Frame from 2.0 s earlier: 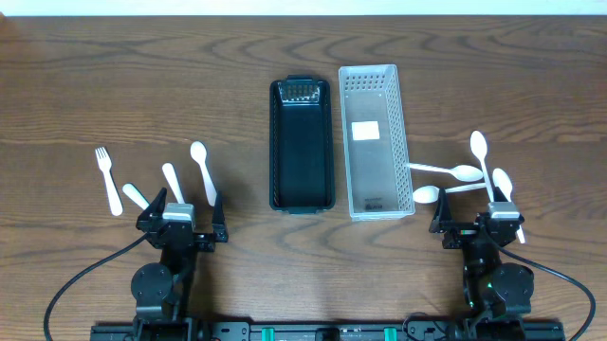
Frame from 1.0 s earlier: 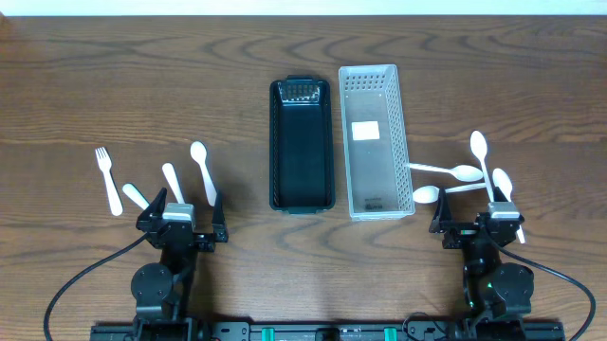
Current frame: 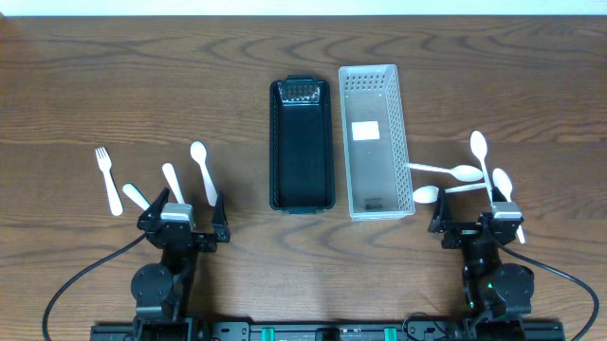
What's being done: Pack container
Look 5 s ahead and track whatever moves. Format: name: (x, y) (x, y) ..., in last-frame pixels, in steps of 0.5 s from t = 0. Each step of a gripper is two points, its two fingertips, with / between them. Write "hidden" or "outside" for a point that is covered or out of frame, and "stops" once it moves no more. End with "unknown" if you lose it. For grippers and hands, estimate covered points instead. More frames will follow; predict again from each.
white perforated basket: (376, 142) (376, 142) (376, 142) (376, 142) (370, 143) (364, 143) stops
robot's left gripper: (168, 190)/(219, 195) (152, 158)/(207, 158) (157, 158)/(206, 151) stops
robot's right gripper: (441, 189)/(491, 188) (449, 154)/(504, 153) (435, 106)/(459, 105) (415, 133)/(415, 133) (395, 137)/(396, 137) (388, 137)/(391, 137) (428, 128)/(472, 132) (477, 118)/(529, 125) (473, 139)/(518, 143) (460, 161)/(501, 164) (471, 168)/(485, 169)

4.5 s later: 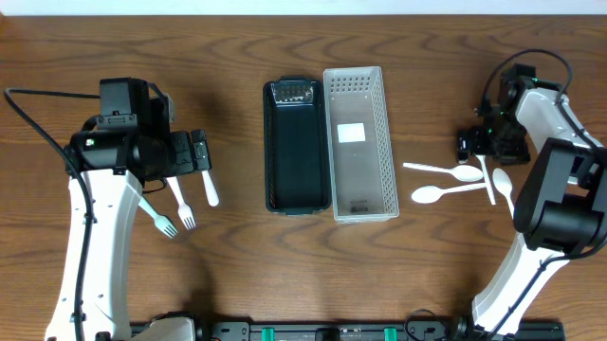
white plastic spoon: (484, 167) (482, 167) (480, 168) (483, 141) (475, 91) (396, 108) (363, 139) (359, 158) stops
robot's right gripper: (460, 161)/(501, 164) (471, 168)/(485, 169) (477, 168)/(479, 168) (485, 154)/(486, 155) (458, 78)/(460, 78) (360, 90)/(361, 90) (365, 142)/(367, 142) (351, 135)/(371, 134) (463, 67)/(496, 82) (447, 132)/(479, 107) (437, 178)/(453, 153)

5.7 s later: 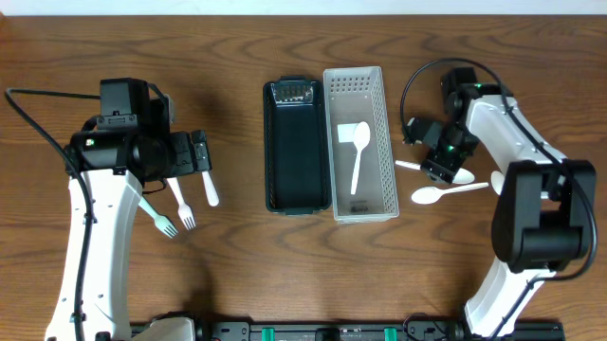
white plastic spoon: (435, 171) (439, 169) (442, 167) (444, 161) (433, 124) (392, 80) (369, 132) (360, 158) stops
robot's right gripper: (433, 181)/(448, 156) (438, 184)/(452, 162) (445, 175)/(449, 168) (446, 165)/(446, 165) (452, 125)/(453, 124) (385, 84)/(386, 84) (367, 134)/(368, 134) (355, 150)/(371, 149) (433, 60)/(461, 67) (473, 116)/(513, 114) (439, 159)/(478, 154)

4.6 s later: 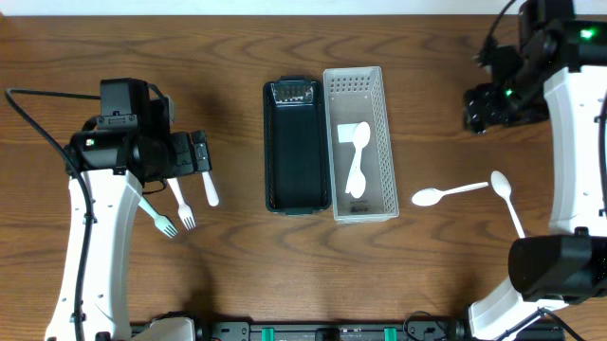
white plastic spoon: (449, 193) (449, 193) (449, 193) (449, 193) (449, 193) (449, 194) (449, 195) (448, 196) (448, 196) (451, 196) (435, 175)
robot's right gripper: (461, 126)/(500, 120) (438, 164)/(480, 166) (420, 177)/(451, 214) (438, 178)/(453, 218) (439, 180)/(450, 218) (434, 185)/(444, 220) (431, 184)/(438, 212) (432, 186)/(438, 212) (443, 191)/(447, 207) (446, 200)/(446, 200) (459, 151)/(459, 151)

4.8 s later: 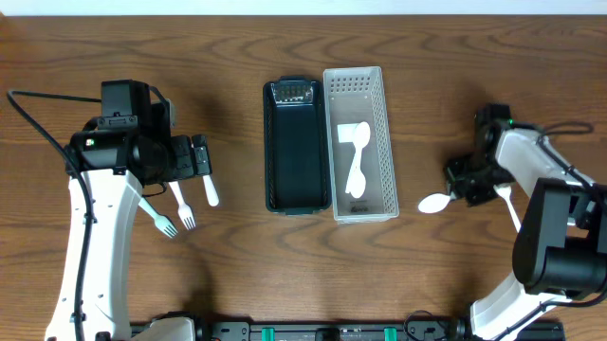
white plastic spoon: (455, 194) (405, 147) (363, 114) (353, 142) (344, 164) stops
robot's right gripper: (454, 195)/(454, 195) (413, 96)/(413, 96) (360, 133)/(360, 133) (347, 160)/(365, 160) (432, 75)/(481, 78) (521, 115)/(578, 125) (465, 200)/(516, 211) (489, 175)/(542, 176) (490, 194)/(536, 192) (486, 197)/(526, 195) (489, 200)/(523, 201)

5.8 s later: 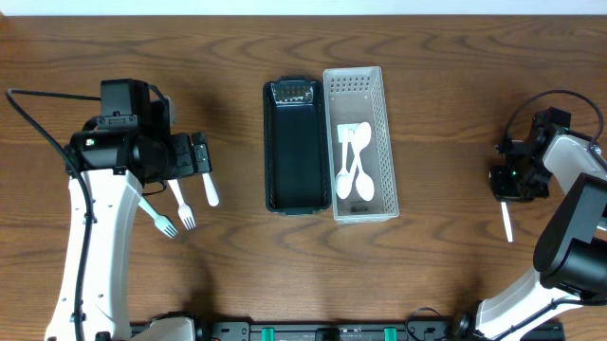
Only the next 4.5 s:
white plastic spoon: (504, 205) (502, 199) (462, 96) (383, 93) (357, 138) (348, 159) stops
robot's left gripper: (158, 162)/(207, 155) (158, 162)/(207, 155) (158, 162)/(207, 155) (158, 162)/(207, 154) (158, 164)/(207, 157) (158, 164)/(207, 156) (158, 163)/(207, 156) (166, 141)/(212, 127) (176, 151)/(217, 137) (181, 159)/(219, 145)
robot's right gripper: (499, 198)/(504, 198) (503, 195)/(505, 196) (472, 89)/(473, 89) (375, 97)/(376, 97) (355, 145)/(356, 145) (351, 141)/(357, 141) (425, 43)/(472, 51) (473, 68)/(525, 79) (470, 84)/(522, 91) (470, 85)/(522, 91)

